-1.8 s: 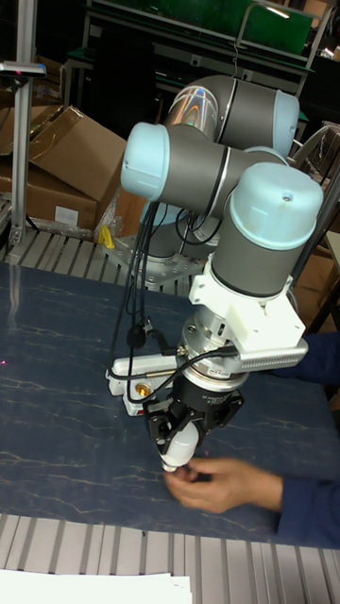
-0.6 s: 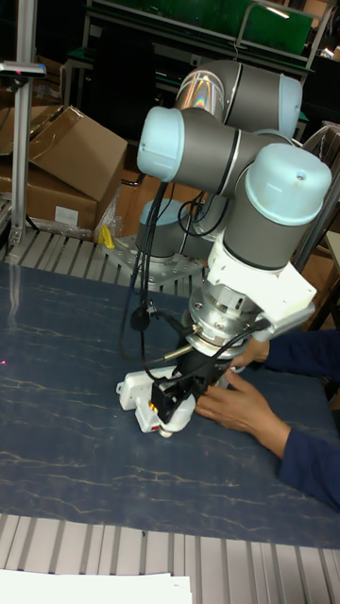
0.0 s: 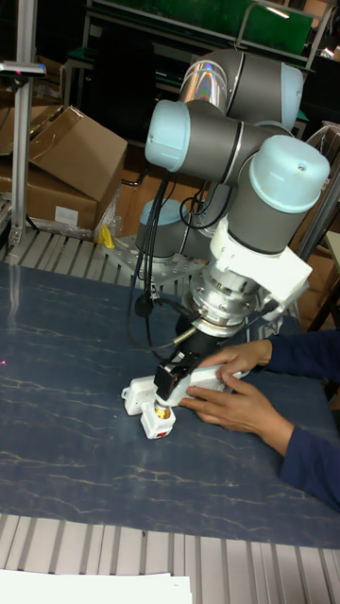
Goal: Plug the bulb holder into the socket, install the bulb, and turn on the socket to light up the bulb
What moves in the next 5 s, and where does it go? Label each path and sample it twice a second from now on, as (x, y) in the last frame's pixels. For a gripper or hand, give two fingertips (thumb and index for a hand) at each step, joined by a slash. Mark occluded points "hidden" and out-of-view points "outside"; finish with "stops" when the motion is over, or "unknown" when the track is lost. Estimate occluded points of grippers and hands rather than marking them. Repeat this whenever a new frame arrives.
white bulb holder: (158, 421) (158, 419) (158, 417) (158, 416) (158, 415) (158, 414) (159, 415) (160, 415) stops
black robot gripper: (164, 398)/(180, 382) (167, 396)/(176, 378) (171, 395)/(173, 375) (176, 396)/(174, 377) (181, 397)/(175, 378) (184, 398)/(175, 379) (183, 397)/(172, 378) (182, 395)/(169, 378) (182, 396)/(168, 379) (182, 398)/(167, 381) (182, 400)/(166, 384)
human hand on the left: (223, 375)/(188, 390) (198, 402)/(164, 412) (178, 423)/(146, 429) (176, 422)/(145, 428) (175, 421)/(145, 427) (174, 421)/(145, 426) (175, 421)/(146, 427) stops

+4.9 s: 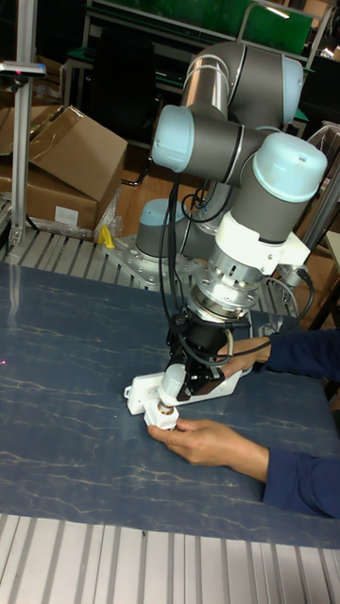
black robot gripper: (182, 400)/(166, 383) (183, 402)/(166, 386) (184, 404)/(167, 388) (183, 405)/(166, 388) (182, 406)/(165, 389) (181, 406)/(165, 389) (180, 406)/(166, 389) (180, 405)/(166, 388) (179, 404)/(168, 386) (178, 403)/(171, 385) (178, 403)/(173, 383)

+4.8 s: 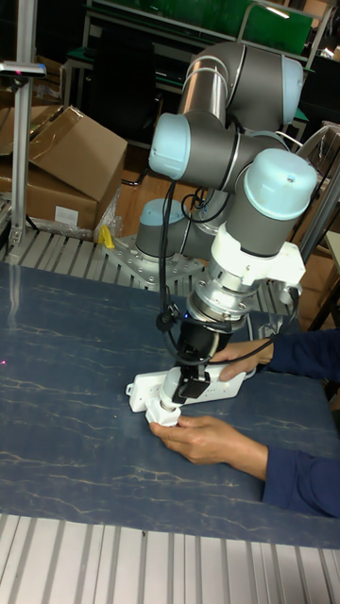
white light bulb: (174, 388) (175, 387) (175, 386) (176, 385) (177, 383) (178, 381) (179, 380) (181, 377) (183, 375) (186, 373) (186, 372)
white bulb holder: (163, 413) (164, 412) (164, 411) (164, 410) (165, 408) (165, 406) (166, 405) (168, 402) (170, 399) (173, 396) (174, 396)
white power strip: (187, 387) (188, 387) (188, 386) (189, 385) (190, 384) (191, 383) (192, 381) (194, 379) (197, 377) (200, 376) (202, 376)
black robot gripper: (178, 403)/(172, 384) (177, 402)/(174, 383) (177, 401)/(175, 382) (176, 400)/(177, 380) (174, 398)/(179, 379) (173, 396)/(181, 377) (172, 395)/(183, 376) (172, 392)/(186, 374) (174, 389)/(191, 372) (176, 387)/(194, 370) (177, 385)/(196, 369)
human hand on the left: (178, 420)/(150, 425) (179, 419)/(150, 423) (179, 418)/(151, 422) (179, 417)/(151, 421) (179, 415)/(152, 419) (179, 413)/(152, 417) (180, 412)/(153, 415) (182, 409)/(155, 412) (184, 407)/(157, 408) (186, 405)/(160, 406) (188, 404)/(161, 406)
human hand on the right: (220, 379)/(199, 367) (221, 378)/(199, 366) (221, 378)/(199, 366) (222, 377)/(199, 365) (222, 377)/(199, 364) (223, 376)/(200, 363) (224, 376)/(200, 362) (227, 376)/(203, 361) (230, 374)/(206, 359) (233, 373)/(209, 357) (234, 372)/(210, 357)

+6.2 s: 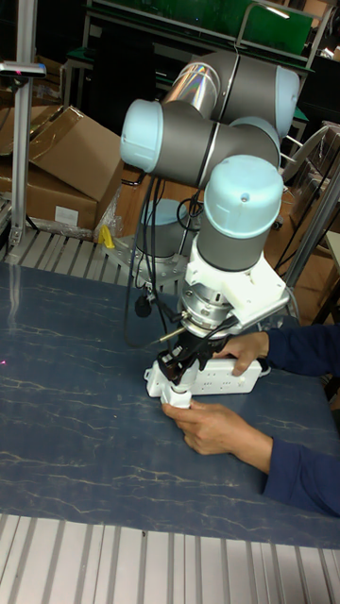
white light bulb: (184, 372) (185, 373) (186, 375) (186, 378) (186, 378) (186, 378) (186, 378) (186, 379) stops
white bulb holder: (176, 397) (175, 398) (176, 400) (176, 401) (176, 402) (176, 403) (177, 403) stops
black robot gripper: (175, 384)/(200, 369) (165, 394)/(205, 366) (178, 392)/(204, 362) (191, 391)/(204, 358) (205, 393)/(210, 358) (212, 395)/(213, 361) (207, 395)/(204, 362) (202, 395)/(195, 364) (202, 391)/(194, 359) (201, 386)/(192, 354) (199, 389)/(190, 358)
human hand on the left: (190, 403)/(163, 406) (190, 404)/(162, 407) (190, 406)/(162, 408) (190, 408)/(162, 410) (190, 409)/(161, 411) (191, 409)/(161, 412) (191, 410)/(161, 412) stops
human hand on the right: (235, 374)/(211, 358) (234, 374)/(210, 358) (234, 374)/(203, 359) (234, 374)/(197, 359) (235, 374)/(195, 360) (236, 375)/(195, 360) (236, 375)/(195, 360) (236, 375)/(195, 360) (236, 375)/(195, 360) (235, 375)/(195, 360) (236, 377)/(201, 362)

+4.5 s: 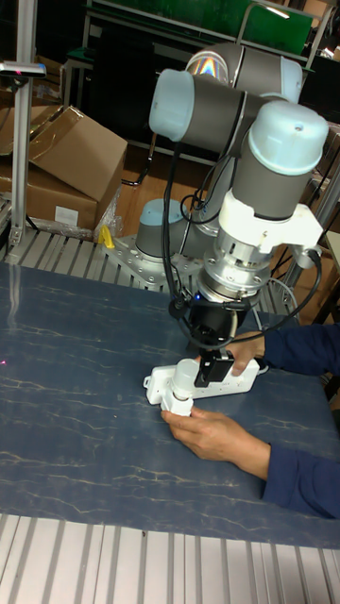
white light bulb: (186, 379) (186, 381) (186, 383) (187, 384) (188, 384) (188, 384) (188, 386) (189, 388) stops
white bulb holder: (177, 404) (177, 406) (177, 408) (178, 408) (178, 409) stops
black robot gripper: (201, 386)/(192, 354) (199, 389)/(190, 358) (198, 392)/(188, 361) (195, 396)/(186, 367) (194, 400)/(184, 373) (193, 403)/(184, 378) (192, 404)/(185, 381) (192, 406)/(187, 385) (191, 406)/(188, 385) (190, 405)/(189, 385) (190, 405)/(190, 384)
human hand on the left: (191, 410)/(161, 413) (192, 412)/(161, 415) (192, 415)/(161, 417) (192, 415)/(162, 417) (193, 416)/(163, 418) (193, 416)/(163, 418) (193, 418)/(163, 420) stops
human hand on the right: (235, 375)/(195, 360) (236, 377)/(201, 362) (237, 379)/(207, 363) (238, 379)/(210, 364) (238, 380)/(211, 364) stops

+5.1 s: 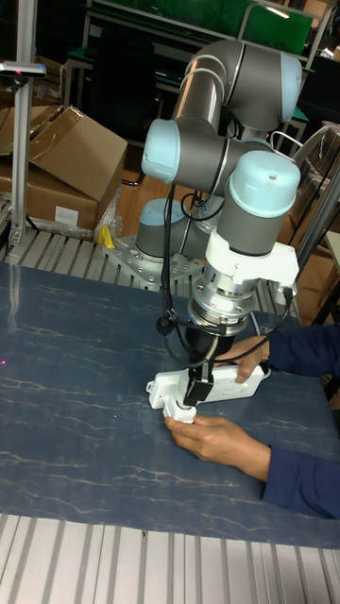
white light bulb: (191, 387) (192, 387) (192, 387) (193, 387) (193, 387) (193, 386) (193, 384) (194, 382) (194, 380) (193, 377) (192, 375)
white bulb holder: (180, 411) (180, 410) (180, 410) (180, 410) (180, 410) (180, 410) (180, 408) (181, 405) (181, 403) (181, 401) (181, 398)
white power strip: (206, 386) (206, 386) (206, 386) (206, 386) (206, 386) (206, 386) (206, 385) (207, 384) (208, 382) (209, 380) (210, 378)
black robot gripper: (190, 405)/(191, 384) (189, 404)/(192, 383) (188, 403)/(193, 383) (186, 403)/(195, 382) (185, 401)/(197, 382) (183, 400)/(199, 381) (182, 396)/(202, 379) (181, 393)/(204, 377) (180, 389)/(205, 375) (178, 385)/(205, 374) (176, 381)/(206, 372)
human hand on the left: (194, 419)/(165, 420) (194, 419)/(165, 419) (194, 419)/(165, 419) (194, 419)/(165, 419) (194, 419)/(165, 419) (194, 418)/(166, 418) (194, 416)/(166, 416) (194, 413)/(166, 414) (194, 411)/(166, 411) (194, 408)/(167, 408) (194, 406)/(167, 406)
human hand on the right: (240, 382)/(211, 366) (240, 382)/(211, 366) (240, 382)/(211, 366) (240, 382)/(211, 366) (240, 382)/(211, 366) (240, 382)/(211, 366) (240, 381)/(213, 365) (240, 380)/(214, 364) (241, 379)/(216, 363) (242, 378)/(218, 362) (243, 377)/(219, 361)

